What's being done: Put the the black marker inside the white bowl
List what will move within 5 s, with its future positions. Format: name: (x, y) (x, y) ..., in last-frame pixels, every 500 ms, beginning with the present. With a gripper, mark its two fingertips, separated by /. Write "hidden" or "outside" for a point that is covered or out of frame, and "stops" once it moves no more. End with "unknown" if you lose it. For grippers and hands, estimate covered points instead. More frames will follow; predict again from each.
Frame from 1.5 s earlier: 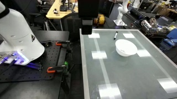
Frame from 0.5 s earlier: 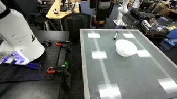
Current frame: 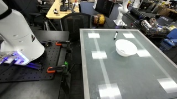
gripper: outside outside outside (138, 1)/(123, 1) (127, 12)/(115, 11) (121, 22)/(109, 20) (121, 22)/(110, 19) (122, 23)/(111, 23) (121, 25)/(111, 24) (123, 27)/(112, 25) (122, 29)/(112, 27)

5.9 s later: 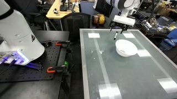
black marker: (116, 35) (116, 35) (116, 35) (120, 32) (123, 28) (122, 30) (119, 36) (118, 40) (119, 42) (122, 45) (122, 50)
gripper: (121, 33)/(111, 31) (118, 35)/(112, 33) (116, 35)/(114, 35) (121, 32)/(119, 32) (125, 28)/(123, 28) (122, 31)/(120, 30) (119, 38)/(117, 37) (120, 41)/(118, 40) (120, 43)/(118, 42) (125, 45)/(123, 43) (131, 45)/(125, 41)

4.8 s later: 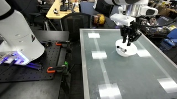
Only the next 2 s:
gripper: (129, 45)/(124, 43) (135, 44)/(125, 39) (140, 39)/(129, 34) (141, 30)/(129, 26) (139, 27)/(127, 24)

